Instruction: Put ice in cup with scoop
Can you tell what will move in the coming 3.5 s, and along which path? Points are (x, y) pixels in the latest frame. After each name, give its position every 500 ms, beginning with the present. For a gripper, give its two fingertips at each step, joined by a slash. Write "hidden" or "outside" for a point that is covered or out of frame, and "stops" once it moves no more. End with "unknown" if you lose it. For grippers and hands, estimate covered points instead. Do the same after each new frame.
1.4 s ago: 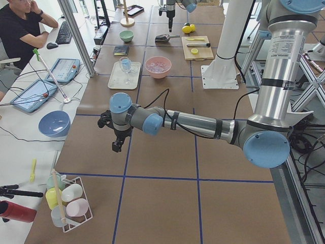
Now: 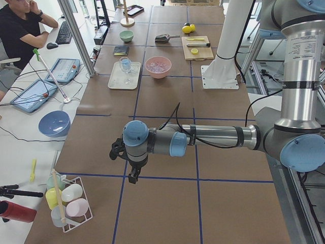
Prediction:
robot's left gripper: (136, 179)/(143, 161) (139, 182)/(145, 164) stops

